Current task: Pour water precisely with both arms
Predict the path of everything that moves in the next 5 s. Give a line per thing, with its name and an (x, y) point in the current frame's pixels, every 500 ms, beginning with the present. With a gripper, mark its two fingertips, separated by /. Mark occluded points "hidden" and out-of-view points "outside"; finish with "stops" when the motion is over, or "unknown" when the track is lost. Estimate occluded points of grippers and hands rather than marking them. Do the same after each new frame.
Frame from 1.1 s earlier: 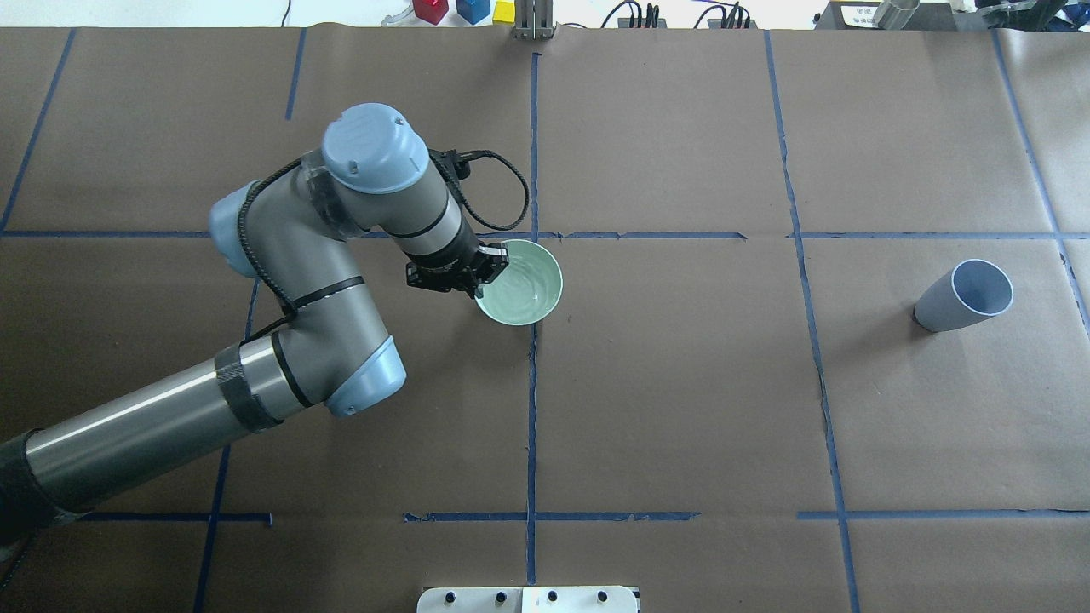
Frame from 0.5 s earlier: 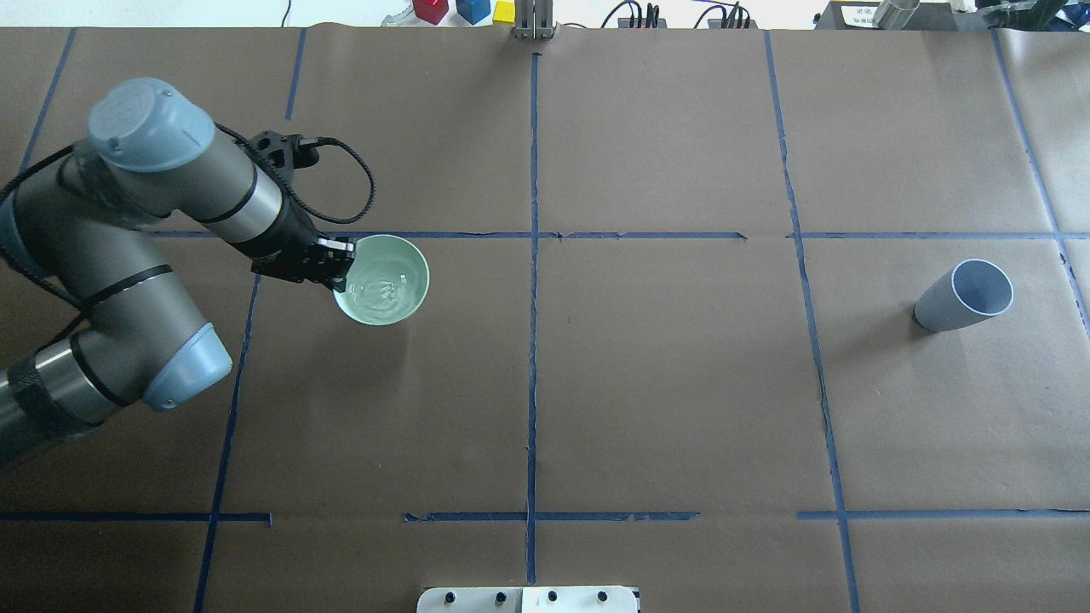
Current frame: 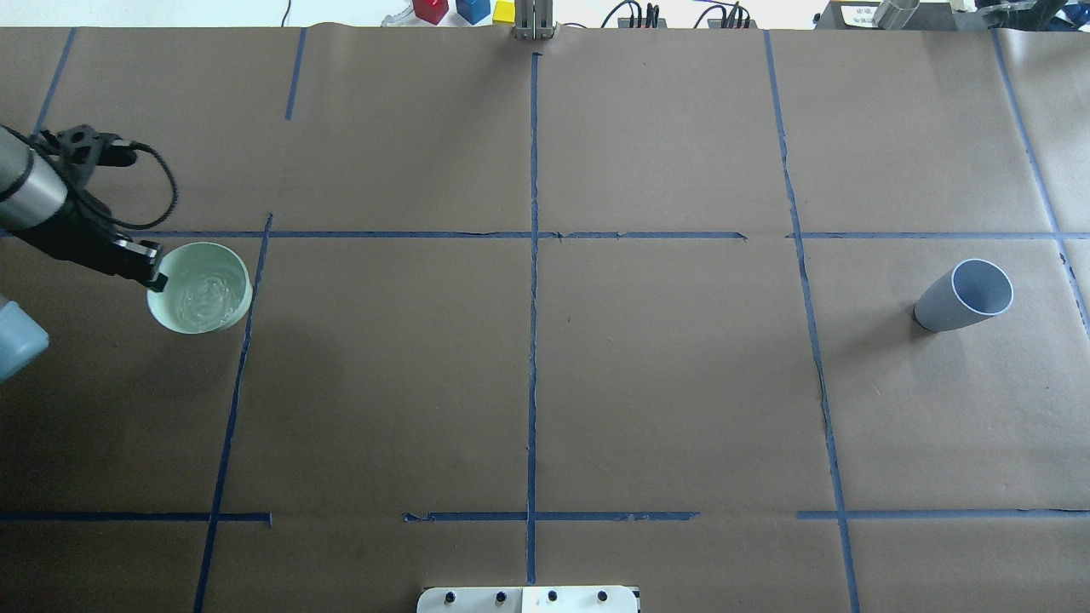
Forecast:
pale green bowl: (199, 288) (107, 291) (93, 298) (91, 305) stops
robot's left gripper: (169, 284)/(171, 284) (67, 287)/(69, 287) (53, 297)/(55, 297) (51, 302)/(54, 303) (32, 300)/(68, 305) outside/(33, 247) outside outside outside outside outside

